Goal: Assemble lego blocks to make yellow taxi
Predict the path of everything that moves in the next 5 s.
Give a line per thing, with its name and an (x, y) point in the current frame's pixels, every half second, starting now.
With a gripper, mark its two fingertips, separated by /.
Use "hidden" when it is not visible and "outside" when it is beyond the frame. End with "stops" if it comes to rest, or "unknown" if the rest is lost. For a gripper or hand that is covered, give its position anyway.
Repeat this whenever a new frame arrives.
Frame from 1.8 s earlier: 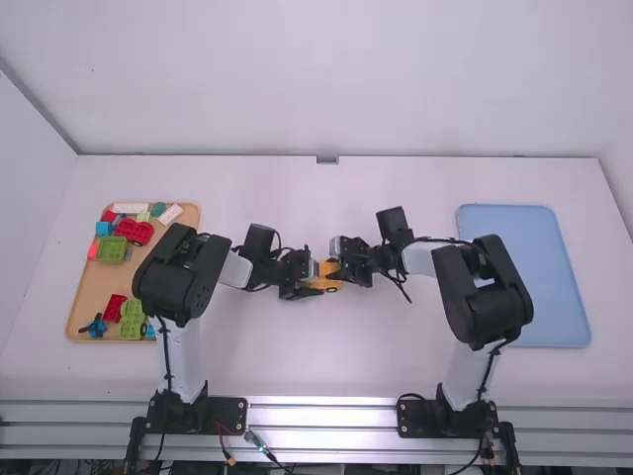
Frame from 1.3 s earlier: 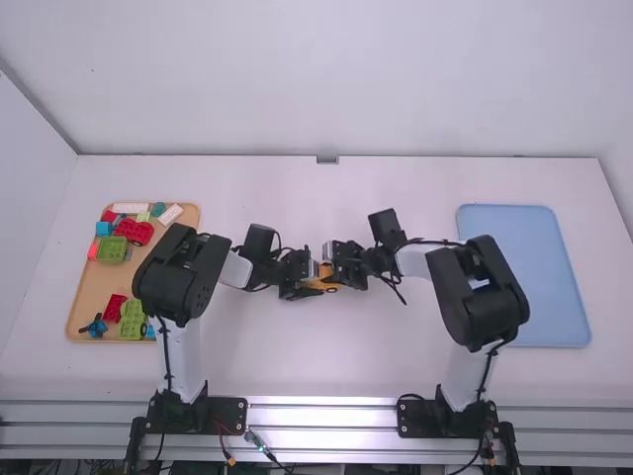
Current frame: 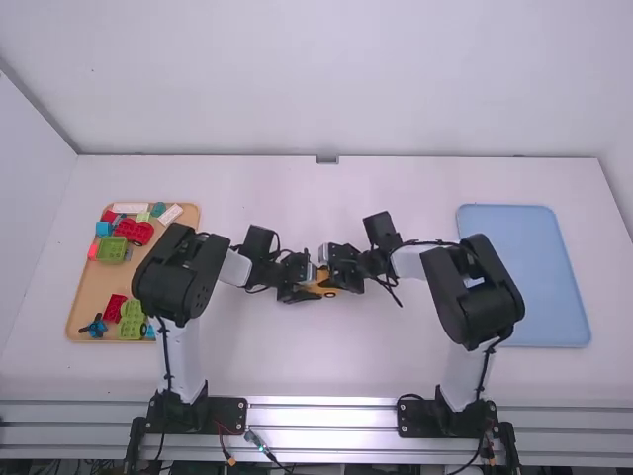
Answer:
robot's left gripper: (323, 274)/(321, 297) (322, 274)/(321, 296) (320, 272)/(319, 294) (319, 272)/(319, 294) (320, 272)/(319, 294) (322, 273)/(321, 295) (322, 273)/(321, 295) (322, 273)/(321, 295) (323, 266)/(322, 302) (316, 269)/(317, 304) (283, 241)/(290, 278)
robot's right gripper: (319, 284)/(318, 273) (319, 284)/(318, 274) (316, 282)/(315, 271) (315, 282)/(315, 271) (317, 281)/(316, 270) (319, 283)/(319, 271) (318, 286)/(318, 271) (319, 287)/(319, 265) (328, 281)/(330, 246) (330, 283)/(333, 245) (318, 297)/(321, 262)

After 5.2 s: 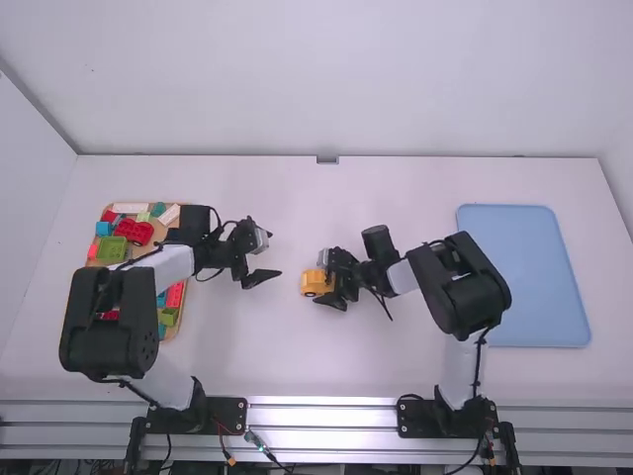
yellow wheeled car base: (319, 286) (322, 282) (368, 252) (486, 242) (491, 257) (496, 272) (497, 275) hidden hidden hidden (497, 275)
yellow lego roof block: (325, 275) (328, 271) (373, 243) (490, 235) (495, 253) (501, 271) hidden hidden hidden hidden (503, 274)
robot's left gripper: (273, 236)/(281, 273) (273, 235)/(281, 271) (272, 233)/(281, 270) (270, 223)/(280, 260) (268, 222)/(278, 259) (267, 218)/(279, 255) (247, 191)/(276, 219) (218, 192)/(256, 214) (205, 226)/(236, 234) (201, 266)/(216, 268) (207, 277)/(210, 277)
robot's right gripper: (314, 300)/(318, 264) (318, 289)/(321, 270) (362, 258)/(372, 241) (472, 245)/(493, 239) (485, 265)/(506, 265) (475, 262)/(512, 263) (449, 214)/(493, 205) (403, 215)/(445, 195) (447, 209)/(483, 205) (453, 241)/(471, 241) (452, 271)/(454, 271)

